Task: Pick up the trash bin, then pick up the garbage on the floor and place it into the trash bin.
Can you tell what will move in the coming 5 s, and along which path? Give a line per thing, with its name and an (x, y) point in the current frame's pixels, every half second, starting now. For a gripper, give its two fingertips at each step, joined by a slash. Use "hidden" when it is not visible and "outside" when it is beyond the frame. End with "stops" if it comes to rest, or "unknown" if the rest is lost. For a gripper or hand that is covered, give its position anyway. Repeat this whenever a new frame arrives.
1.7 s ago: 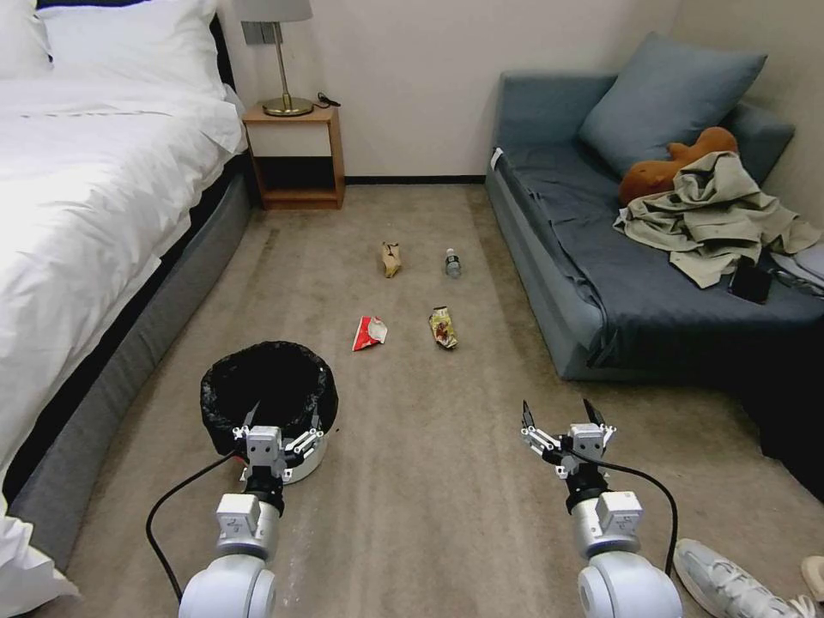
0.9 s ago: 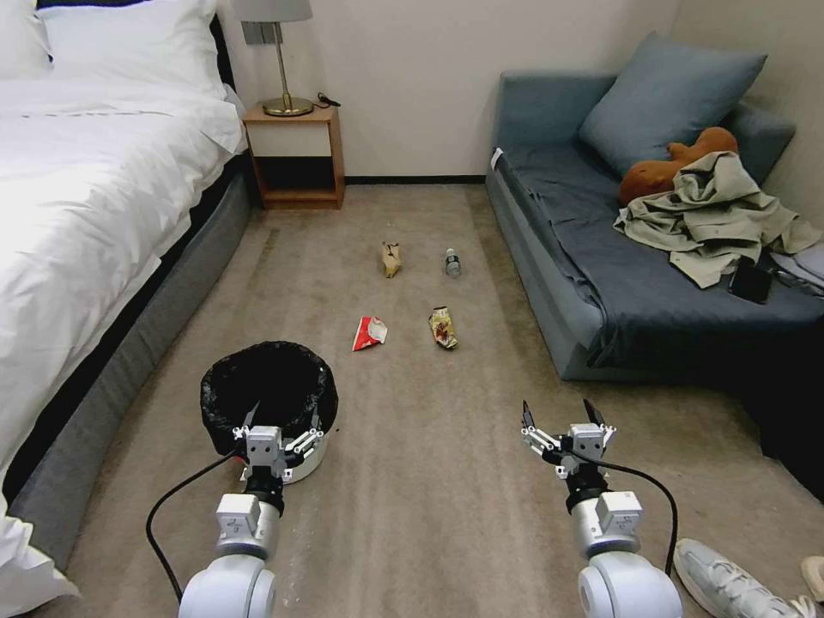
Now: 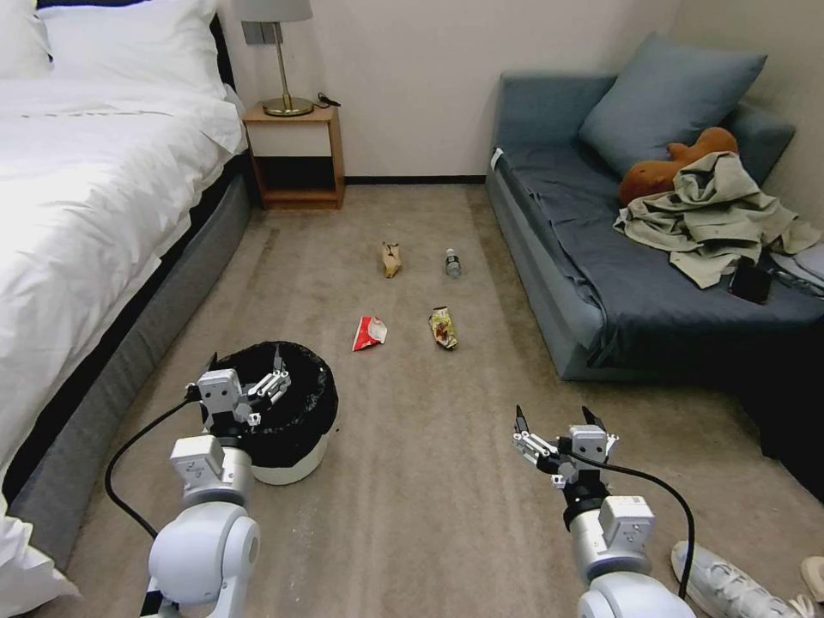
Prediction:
white trash bin with black liner: (270, 412) (270, 412) (270, 412) (270, 412) (270, 412) (270, 412) (270, 412) (274, 412) (270, 409) (236, 404) (214, 413)
robot's left gripper: (215, 362)/(280, 354) (192, 379)/(252, 368) (156, 385)/(214, 369) (147, 381)/(207, 365) (151, 379)/(206, 363) (178, 406)/(226, 391) (200, 413)/(241, 401) (217, 411)/(231, 407) (213, 408)/(216, 407) (162, 381)/(165, 381) (138, 392)/(142, 392)
robot's right gripper: (585, 413)/(520, 412) (593, 409)/(533, 411) (584, 418)/(526, 420) (583, 421)/(525, 422) (574, 424)/(517, 426) (574, 429)/(517, 431) (571, 434)/(514, 435) (564, 436)/(507, 438) (557, 437)/(501, 440) (548, 433)/(493, 436) (538, 434)/(483, 437)

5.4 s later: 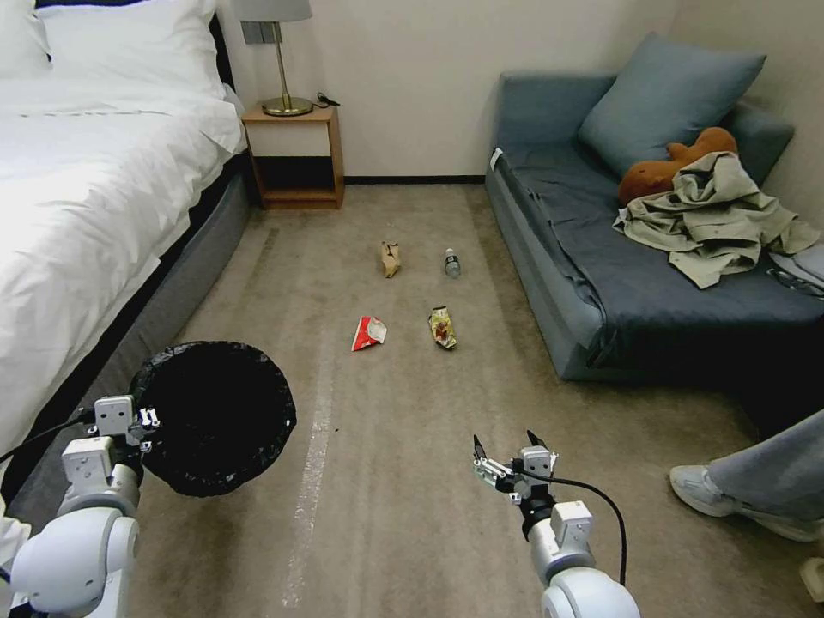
yellow snack wrapper: (443, 327) (444, 336) (446, 352) (449, 370) (451, 390) (453, 413) (459, 442) (468, 474) (475, 502) (481, 527) (483, 532)
red and white snack bag: (368, 333) (367, 342) (367, 358) (366, 375) (364, 395) (361, 420) (361, 451) (362, 484) (363, 512) (364, 537) (364, 542)
robot's right gripper: (531, 436)/(477, 441) (527, 437)/(474, 442) (526, 439)/(473, 444) (526, 442)/(473, 448) (523, 445)/(471, 452) (520, 447)/(468, 453) (520, 450)/(468, 457) (519, 451)/(467, 458) (516, 455)/(465, 462) (511, 459)/(462, 469) (494, 465)/(452, 474)

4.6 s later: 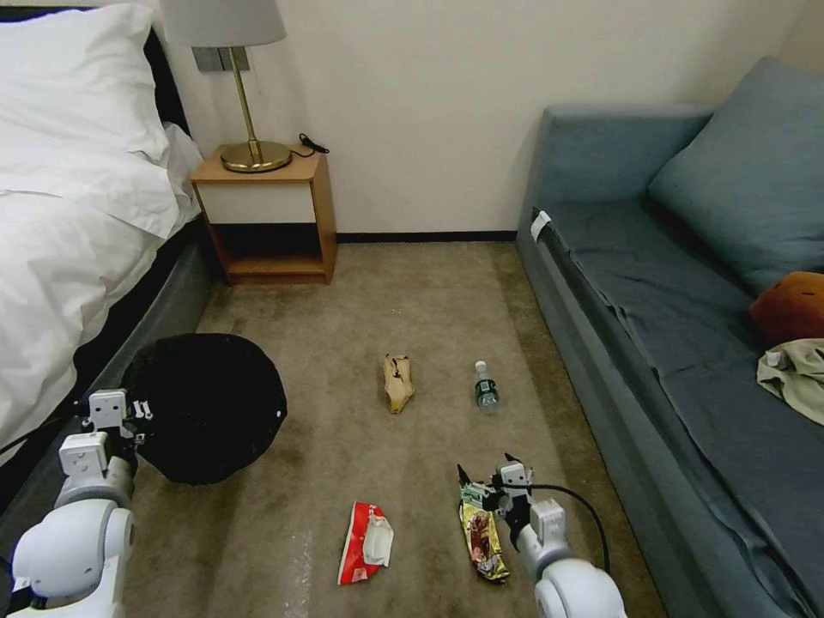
white trash bin with black liner: (205, 408) (209, 415) (213, 421) (218, 427) (216, 428) (217, 427) (218, 427) (218, 427) (218, 428) (218, 430) (224, 432)
yellow snack wrapper: (483, 532) (483, 532) (483, 532) (483, 532) (483, 532) (482, 532) (481, 532) (478, 531) (479, 528) (481, 517) (470, 492)
robot's left gripper: (134, 389)/(137, 389) (136, 399)/(140, 399) (144, 407)/(148, 406) (147, 406)/(150, 405) (147, 406)/(150, 406) (148, 405)/(151, 404) (148, 404)/(151, 404) (149, 404)/(152, 404) (149, 406)/(152, 406) stops
robot's right gripper: (509, 459)/(461, 470) (492, 467)/(450, 475) (504, 481)/(465, 489) (492, 492)/(454, 502) (493, 501)/(456, 513) (494, 509)/(463, 520) (491, 512)/(468, 521) (486, 516)/(475, 520) (474, 517)/(474, 517) (471, 504)/(471, 504) (474, 452)/(473, 453)

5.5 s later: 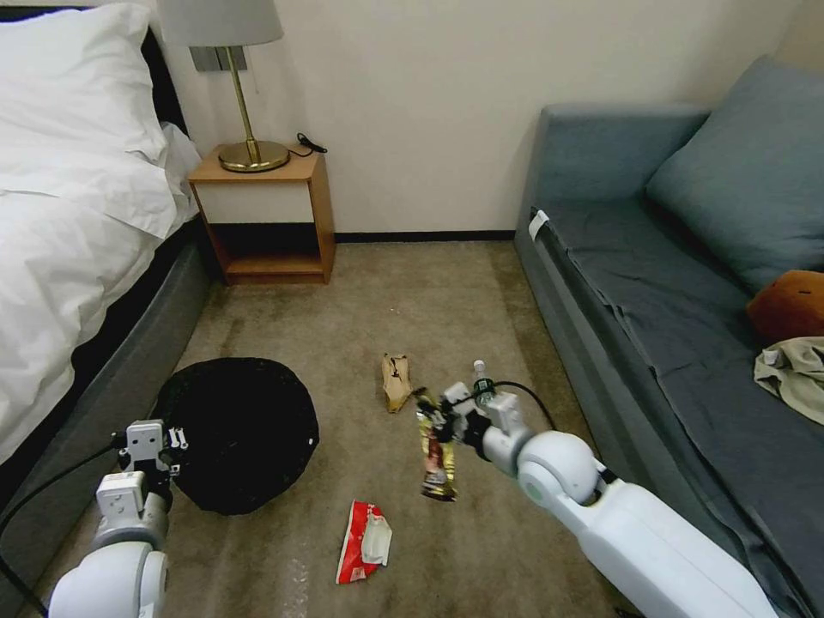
white trash bin with black liner: (236, 434) (244, 435) (249, 438) (254, 440) (252, 440) (239, 438) (232, 432) stops
yellow snack wrapper: (436, 445) (347, 428) (288, 426) (282, 430) (274, 440) (255, 458) (247, 459) (246, 452) (248, 452) stops
robot's left gripper: (169, 413)/(172, 413) (179, 419)/(182, 418) (183, 418)/(186, 417) (191, 420)/(194, 420) (188, 423)/(191, 423) (168, 423)/(170, 423) (159, 421)/(162, 420) (154, 417)/(157, 416) (159, 419)/(162, 418) stops
robot's right gripper: (428, 408)/(428, 408) (334, 374)/(334, 374) (269, 388)/(269, 388) (272, 384)/(263, 391) (295, 375)/(261, 398) (373, 393)/(333, 418) (386, 454)/(345, 478) (389, 501)/(348, 529) (391, 510)/(353, 540) (398, 514)/(361, 544) (387, 524)/(367, 541)

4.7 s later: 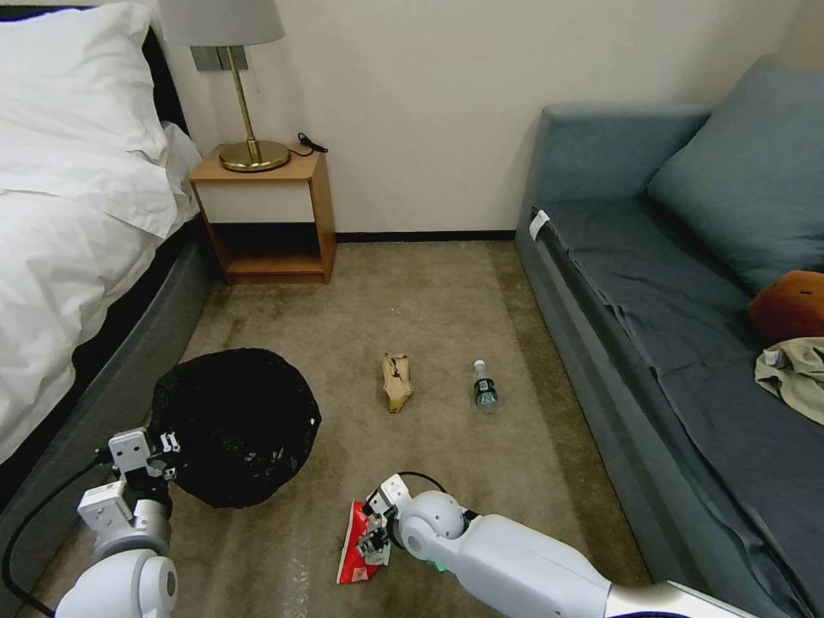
white trash bin with black liner: (236, 426) (234, 427) (232, 428) (229, 431) (238, 425) (246, 421) (261, 426) (265, 429) (246, 431) (216, 433) (198, 434)
yellow snack wrapper: (254, 454) (252, 456) (250, 457) (247, 461) (255, 454) (263, 448) (275, 453) (278, 457) (259, 464) (234, 467) (218, 469)
red and white snack bag: (363, 541) (375, 531) (386, 522) (407, 462) (388, 372) (263, 379) (258, 406) (264, 417) (244, 456) (218, 466) (203, 467)
robot's left gripper: (162, 420)/(165, 419) (162, 421)/(165, 420) (162, 422)/(164, 421) (158, 422)/(161, 421) (167, 415)/(170, 415) (178, 409)/(181, 409) (196, 413)/(199, 413) (197, 416)/(200, 416) (181, 420)/(184, 419) (137, 423)/(140, 422) (120, 425)/(123, 424)
robot's right gripper: (394, 519)/(361, 545) (384, 524)/(372, 534) (388, 507)/(387, 507) (408, 440)/(408, 440) (404, 358)/(404, 358) (273, 357)/(273, 357) (272, 387)/(272, 387) (285, 399)/(261, 411) (310, 361)/(262, 381) (440, 356)/(397, 362) (484, 395)/(441, 396)

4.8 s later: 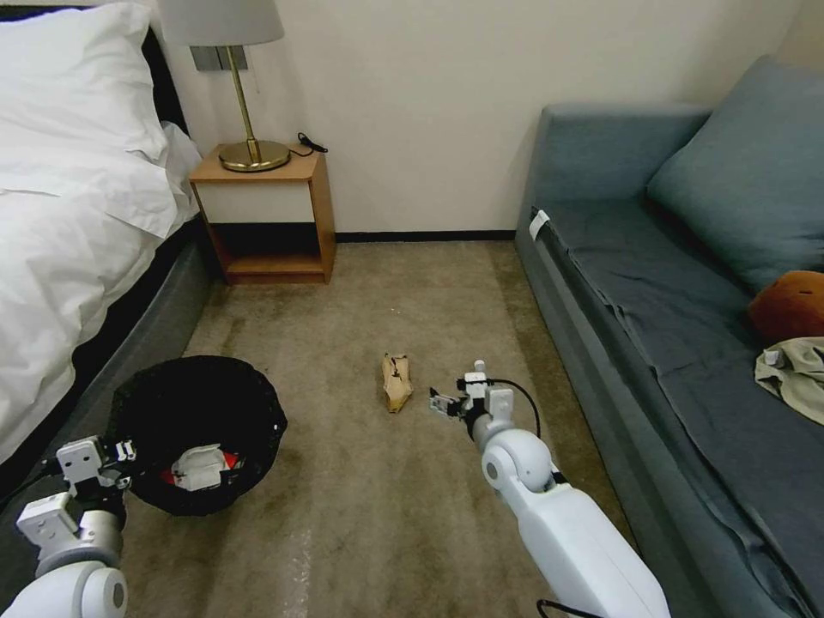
white trash bin with black liner: (197, 434) (199, 435) (200, 436) (202, 436) (205, 438) (208, 439) (209, 439) (211, 439) (214, 431) (217, 434) (225, 436)
yellow snack wrapper: (218, 469) (219, 469) (221, 469) (224, 469) (227, 471) (228, 473) (229, 473) (230, 472) (230, 465) (232, 467) (238, 470)
red and white snack bag: (202, 467) (203, 467) (204, 467) (208, 468) (209, 470) (210, 471) (212, 471) (214, 470) (212, 461) (214, 463) (221, 465)
robot's left gripper: (120, 428)/(124, 427) (119, 427)/(122, 426) (122, 429)/(125, 428) (128, 429)/(131, 428) (130, 431)/(133, 430) (133, 431)/(136, 431) (136, 432)/(139, 431) (143, 431)/(146, 430) (144, 421)/(147, 420) (152, 423)/(155, 422) (157, 420)/(160, 420)
robot's right gripper: (476, 389)/(433, 391) (483, 399)/(441, 399) (481, 407)/(439, 408) (481, 411)/(440, 411) (481, 413)/(439, 414) (479, 418)/(437, 420) (479, 420)/(438, 422) (483, 423)/(442, 428) (495, 415)/(455, 426) (514, 437)/(473, 447) (519, 460)/(478, 470)

